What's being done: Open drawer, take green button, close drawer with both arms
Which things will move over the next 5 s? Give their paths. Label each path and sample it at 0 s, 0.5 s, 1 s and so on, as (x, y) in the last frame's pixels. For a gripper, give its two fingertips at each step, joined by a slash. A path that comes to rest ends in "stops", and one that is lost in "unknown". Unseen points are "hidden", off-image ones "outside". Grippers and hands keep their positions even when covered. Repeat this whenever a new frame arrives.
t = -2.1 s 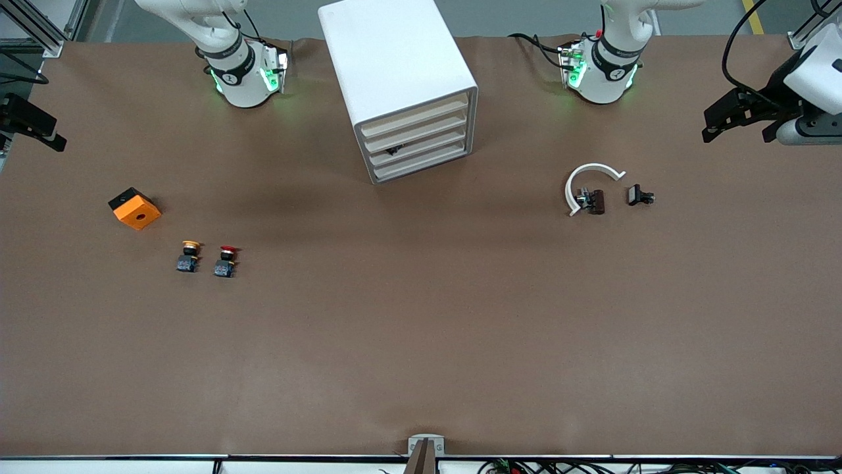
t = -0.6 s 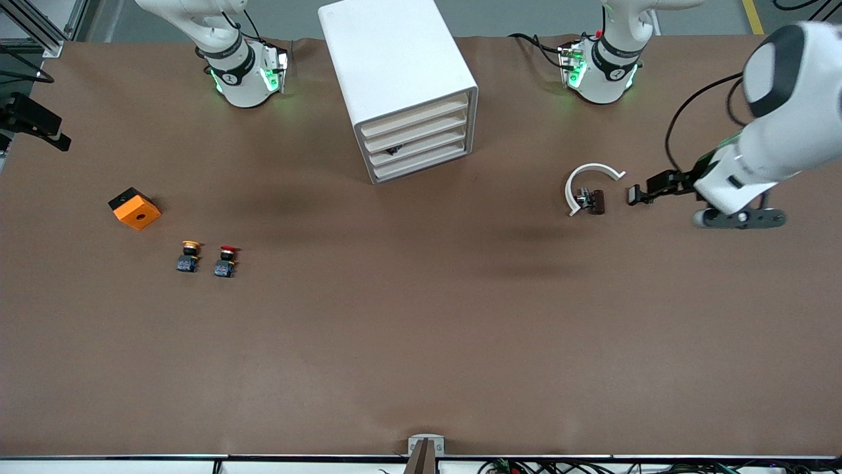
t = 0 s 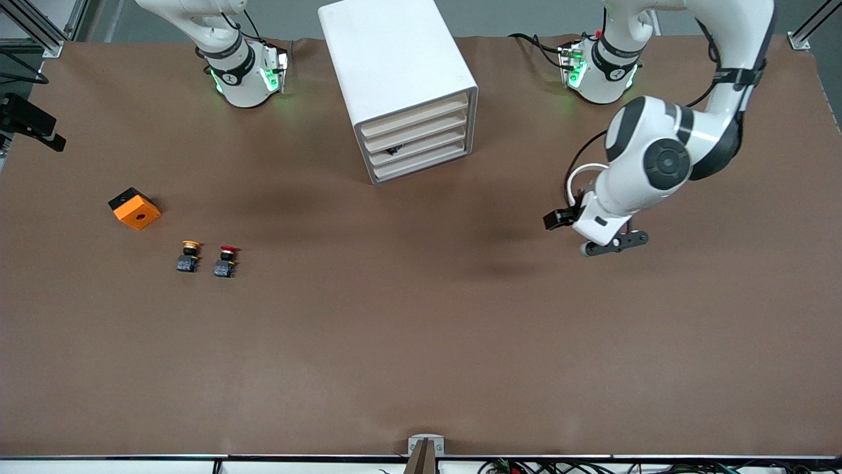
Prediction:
robot's left gripper: (553, 226)/(589, 218) (519, 223)/(548, 200) (504, 217)/(525, 187) (486, 195)/(502, 163) (474, 181)/(485, 151) (463, 173)/(470, 147) (463, 170)/(466, 147) (456, 156)/(457, 142) (454, 151)/(454, 138) (448, 139)/(448, 133) (449, 138)/(448, 135)

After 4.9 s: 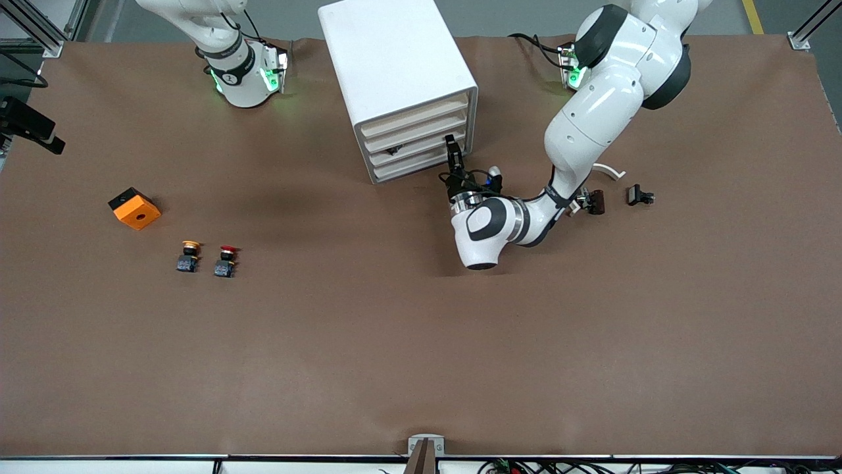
white drawer: (404, 117) (406, 122) (410, 129) (416, 142) (422, 154) (425, 161) stops
green button: (396, 146) (399, 150) (404, 157) (411, 170) (418, 183) (421, 190) stops
robot's left gripper: (449, 138)/(448, 135) (450, 141)/(449, 138) (457, 154)/(456, 151) (463, 167)/(463, 164) (472, 183)/(472, 180) (474, 187)/(474, 184) (478, 195)/(478, 182) (483, 202)/(485, 182) (506, 208)/(523, 179) (532, 221)/(562, 196) (525, 251)/(560, 230)
robot's right gripper: (3, 144)/(60, 149) (4, 144)/(61, 149) (5, 145)/(62, 150) (51, 186)/(102, 190) (100, 188)/(146, 201) (274, 161)/(314, 182) (371, 159)/(404, 179) (384, 176)/(413, 197) (390, 189)/(419, 209) (400, 186)/(428, 206) (401, 186)/(428, 205)

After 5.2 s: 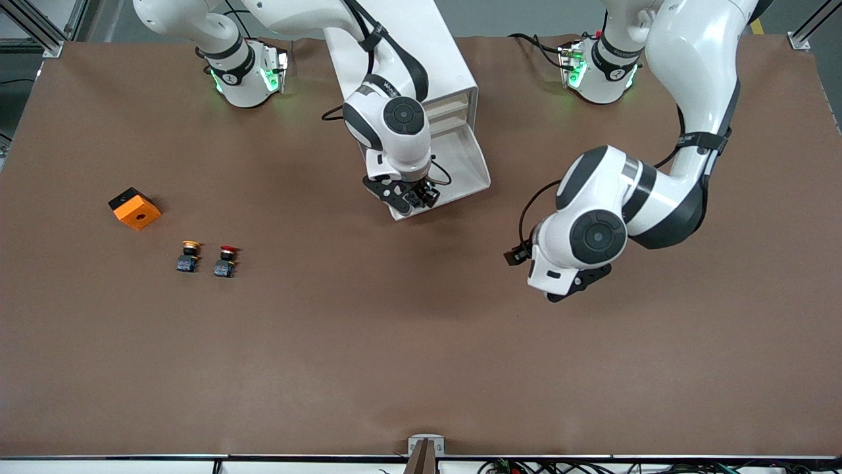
white drawer: (425, 161) (425, 161) (425, 161) (425, 160) (424, 160) (424, 159) (416, 144) (408, 127) (404, 117) stops
green button: (421, 190) (421, 190) (383, 208) (347, 226) (311, 244) (274, 262) (259, 265) stops
robot's left gripper: (517, 252)/(552, 232) (493, 238)/(530, 221) (485, 252)/(521, 237) (453, 268)/(484, 250) (434, 253)/(465, 238) (417, 228)/(449, 216) (410, 203)/(441, 190) (403, 185)/(432, 169) (398, 176)/(427, 159) stops
robot's right gripper: (404, 189)/(425, 204) (410, 193)/(422, 202) (370, 207)/(385, 216) (303, 246)/(320, 250) (269, 266)/(285, 268) (265, 268)/(281, 269) (250, 272)/(265, 273) (252, 273)/(267, 274) (256, 272)/(270, 273) (247, 270)/(275, 272) (224, 264)/(260, 266)

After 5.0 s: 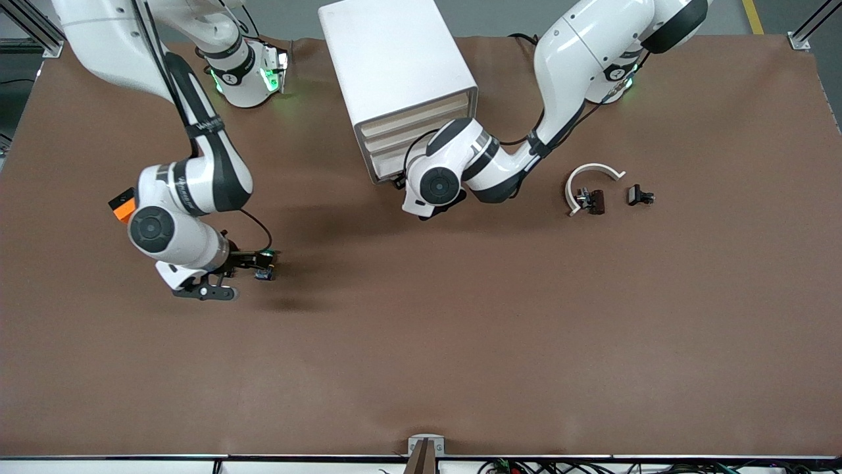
robot's left gripper: (402, 173)/(431, 157) (401, 162)/(430, 147) (414, 189)/(443, 170) (499, 211)/(532, 189) (577, 183)/(617, 170) (633, 154)/(677, 147) (686, 143)/(732, 134) (717, 139)/(765, 129) (728, 125)/(780, 118) (731, 150)/(788, 152) (732, 153)/(789, 152)
robot's right gripper: (223, 263)/(259, 266) (168, 237)/(209, 241) (95, 207)/(143, 207) (51, 193)/(102, 196) (23, 182)/(77, 185) (1, 161)/(58, 164) outside/(52, 138) (6, 133)/(63, 135) stops

